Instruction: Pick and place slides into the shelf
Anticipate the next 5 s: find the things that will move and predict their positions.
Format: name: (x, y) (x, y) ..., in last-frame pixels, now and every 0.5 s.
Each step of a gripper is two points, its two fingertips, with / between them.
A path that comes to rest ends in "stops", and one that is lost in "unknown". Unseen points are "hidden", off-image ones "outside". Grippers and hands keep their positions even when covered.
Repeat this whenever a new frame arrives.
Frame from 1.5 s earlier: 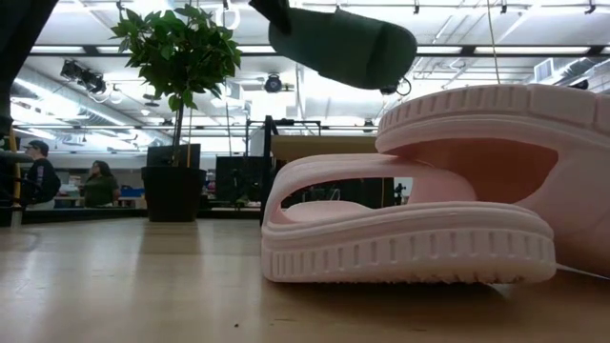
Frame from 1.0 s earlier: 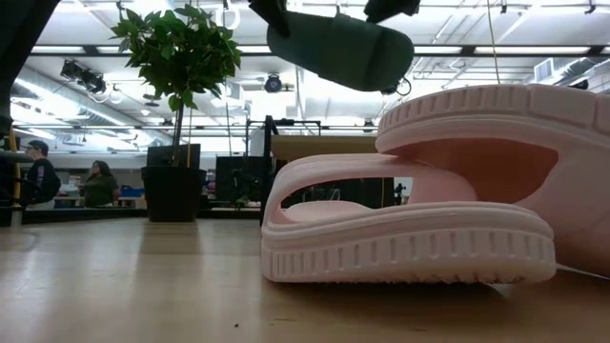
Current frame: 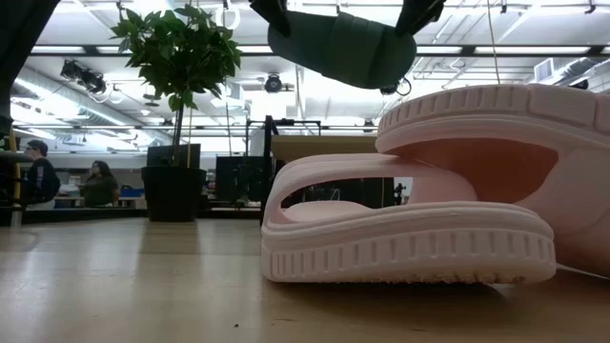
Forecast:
dark green slide sandal: (343, 49) (344, 48) (344, 47) (345, 46) (346, 44) (347, 44) (349, 46) (365, 47) (382, 45) (393, 58) (394, 76)
robot's left gripper: (292, 37)/(290, 37) (292, 36)/(290, 36) (293, 36)/(291, 36) (293, 36)/(291, 36) (293, 35)/(291, 35) (294, 34)/(292, 34) (296, 34)/(293, 34) (297, 25)/(293, 25) outside outside outside
robot's right gripper: (397, 37)/(397, 46) outside/(389, 7) outside/(325, 7) (300, 8)/(308, 19) (296, 8)/(302, 19) (294, 15)/(299, 24) (297, 18)/(300, 22) (311, 26)/(313, 29) (347, 31)/(352, 35) (363, 46)/(368, 51) (378, 70)/(381, 76)

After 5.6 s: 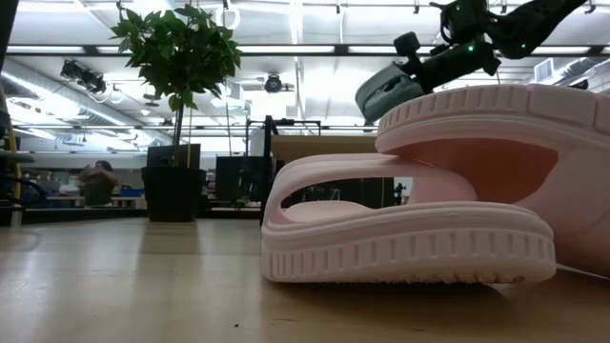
dark green slide sandal: (392, 93) (394, 98) (394, 102) (394, 105) (397, 108) (400, 111) (396, 122) stops
robot's right gripper: (384, 89)/(387, 95) (385, 94)/(388, 101) (385, 100)/(388, 107) (382, 103)/(386, 109) (379, 102)/(391, 119) (387, 88)/(404, 101) (377, 68)/(390, 83) (385, 70)/(389, 74) (385, 83)/(387, 86) (366, 100)/(366, 101) (382, 111)/(379, 105)

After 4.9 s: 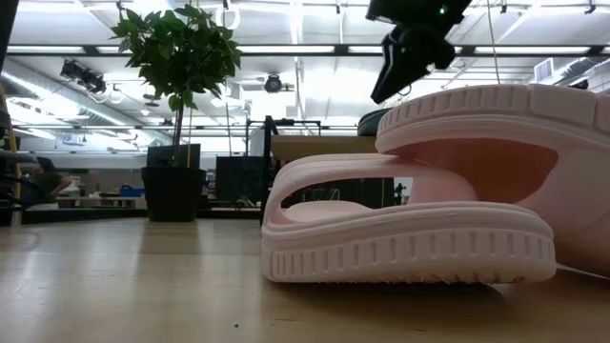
dark green slide sandal: (396, 122) (396, 122) (400, 122) (403, 121) (406, 121) (412, 121) stops
robot's right gripper: (376, 103)/(373, 99) (387, 118)/(382, 109) (396, 121)/(393, 116) (403, 123)/(401, 120) (423, 115)/(420, 114) (438, 115)/(435, 114) (437, 114)/(431, 113) (423, 99)/(415, 97) outside/(424, 22) outside outside

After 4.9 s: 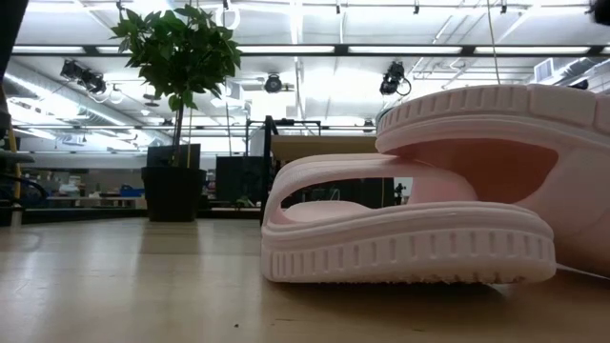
pink slide sandal: (522, 166) (522, 166) (522, 166) (522, 166) (522, 166) (520, 166) (515, 147) (509, 128) (507, 103) (522, 160) (522, 160)

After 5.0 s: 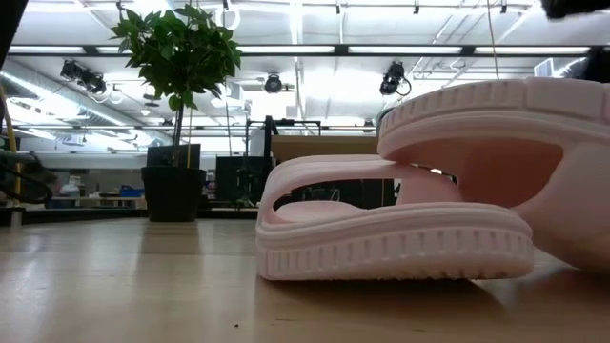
pink slide sandal: (522, 160) (522, 160) (522, 160) (518, 144) (514, 127) (521, 159) (522, 158) (516, 159) (515, 130) (518, 34) (457, 17)
robot's right gripper: outside outside outside outside outside outside (500, 120)/(468, 163) (504, 119)/(467, 184) (499, 50)/(485, 75) outside outside

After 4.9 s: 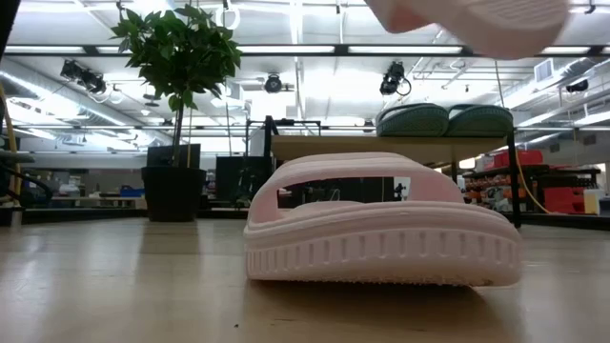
pink slide sandal: (472, 17) (403, 20) (360, 36) (351, 55) (342, 74) (340, 84) (337, 87) (332, 92) (333, 97) (334, 116) (335, 121)
robot's right gripper: outside outside outside outside (344, 40)/(344, 39) (344, 45)/(344, 44) (346, 53)/(346, 52) (335, 65)/(335, 64) (340, 76)/(338, 77) (359, 93)/(352, 96) (367, 78)/(357, 82)

